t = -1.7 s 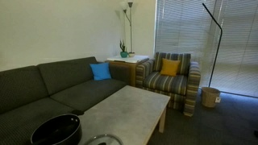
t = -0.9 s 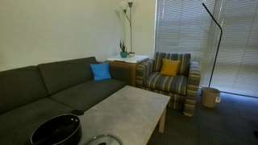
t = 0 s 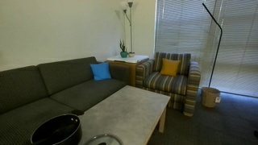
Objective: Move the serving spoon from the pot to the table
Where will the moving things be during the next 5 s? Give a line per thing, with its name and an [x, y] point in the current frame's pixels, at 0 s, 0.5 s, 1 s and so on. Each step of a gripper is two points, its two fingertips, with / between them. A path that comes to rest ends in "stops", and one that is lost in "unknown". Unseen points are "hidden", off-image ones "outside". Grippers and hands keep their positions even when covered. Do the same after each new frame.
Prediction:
gripper: outside outside outside outside outside [24, 10]/[3, 11] [41, 39]/[20, 35] [43, 46]/[22, 42] [52, 77]/[34, 71] [55, 94]/[39, 88] [55, 96]/[39, 90]

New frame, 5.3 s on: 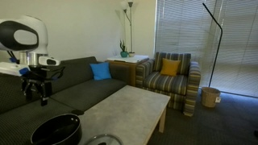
gripper: [45, 104]/[31, 101] [40, 124]/[28, 119] [40, 134]/[28, 128] [41, 133]/[29, 127] [41, 136]/[29, 131] [39, 142]/[27, 136] outside outside outside outside outside/[23, 143]

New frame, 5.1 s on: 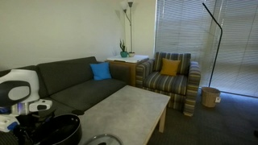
black serving spoon: [45, 139] [46, 139] [46, 139] [46, 137] [45, 132] [44, 128] [38, 127] [26, 135] [24, 143] stops
gripper: outside/[23, 143] outside outside outside outside [22, 141]/[17, 141] [14, 140]/[9, 140] outside outside outside outside

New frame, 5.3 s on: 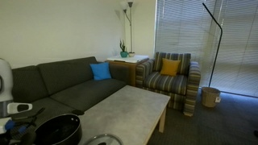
black cooking pot: [57, 131] [58, 131] [59, 131] [59, 130] [59, 130] [59, 130] [62, 130] [66, 128] [68, 128] stops

